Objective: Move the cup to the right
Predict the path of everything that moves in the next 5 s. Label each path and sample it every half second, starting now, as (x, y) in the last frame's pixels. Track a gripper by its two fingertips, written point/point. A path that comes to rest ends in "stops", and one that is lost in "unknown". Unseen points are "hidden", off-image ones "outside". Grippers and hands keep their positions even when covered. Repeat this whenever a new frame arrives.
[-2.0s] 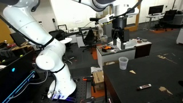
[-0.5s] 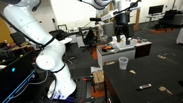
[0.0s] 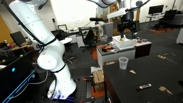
gripper: (134, 39)/(123, 38) (136, 43)/(125, 41) (134, 50)/(124, 48) (132, 55)/(121, 53) (130, 58)/(120, 56) (131, 54)/(121, 54) (132, 55)/(122, 54) (132, 54)/(122, 54) (131, 56)/(122, 57) (133, 59)/(124, 59) (132, 61)/(124, 61)

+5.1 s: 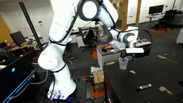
clear plastic cup: (123, 63) (123, 63) (124, 63) (124, 61) (126, 56) (129, 55) (130, 59) (131, 62) (132, 65) (133, 67) (134, 69)
gripper: (132, 61)/(124, 61) (130, 61)/(125, 61) (128, 61)/(128, 61) (129, 60)/(128, 60) (130, 53)/(129, 53) (134, 52)/(134, 52) (135, 58)/(135, 58) (137, 62)/(136, 62) (137, 65)/(136, 65) (138, 67)/(138, 67) (139, 70)/(139, 69)

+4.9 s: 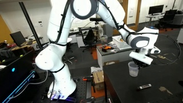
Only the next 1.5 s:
gripper: (139, 69)/(139, 69) (141, 71)/(137, 68) (144, 63)/(135, 59) (132, 52)/(123, 49)

